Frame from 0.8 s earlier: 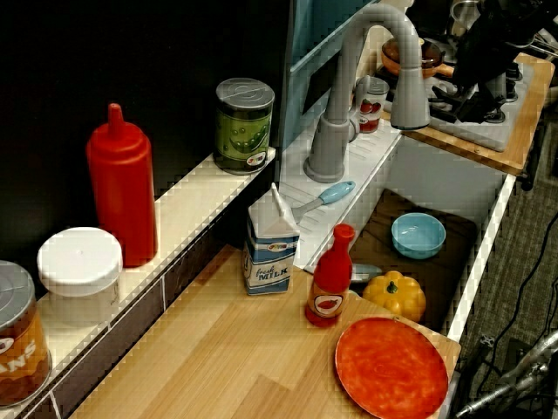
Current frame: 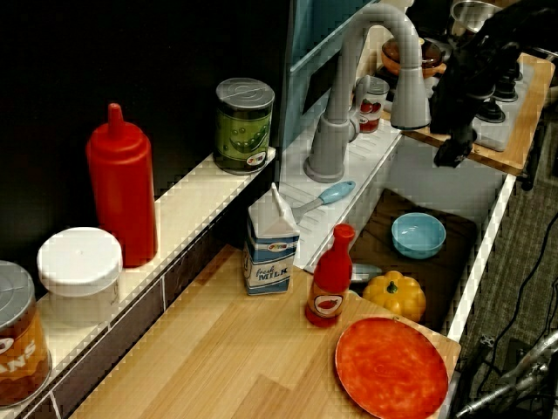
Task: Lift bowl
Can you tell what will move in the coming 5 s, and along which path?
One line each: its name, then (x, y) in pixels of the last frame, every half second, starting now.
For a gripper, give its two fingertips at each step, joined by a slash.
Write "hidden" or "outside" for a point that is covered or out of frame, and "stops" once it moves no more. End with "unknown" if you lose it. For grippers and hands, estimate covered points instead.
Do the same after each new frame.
light blue bowl: (418, 236) (418, 236) (418, 236) (418, 236) (418, 236) (418, 236) (418, 236) (415, 235) (410, 233) (411, 228) (434, 211)
black robot gripper: (443, 164)/(439, 138) (430, 196)/(425, 172) (441, 225)/(434, 203) (451, 242)/(444, 220) (438, 253)/(432, 231) (423, 259)/(419, 237) (420, 266)/(416, 244) (416, 268)/(413, 247) (412, 265)/(409, 248) (414, 261)/(412, 247) (444, 250)/(440, 235)

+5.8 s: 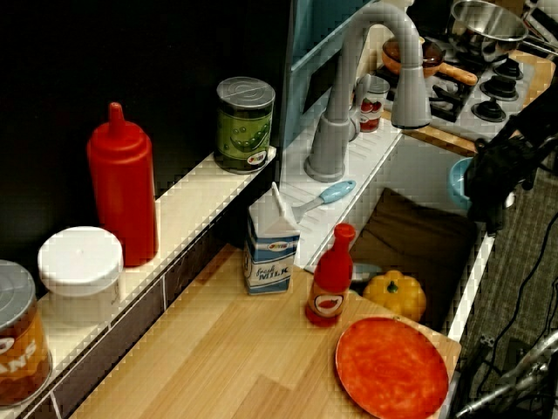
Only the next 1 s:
light blue bowl: (472, 184) (478, 125) (482, 89)
black robot gripper: (491, 231)/(485, 216) (500, 178)/(494, 163) (506, 146)/(499, 131)

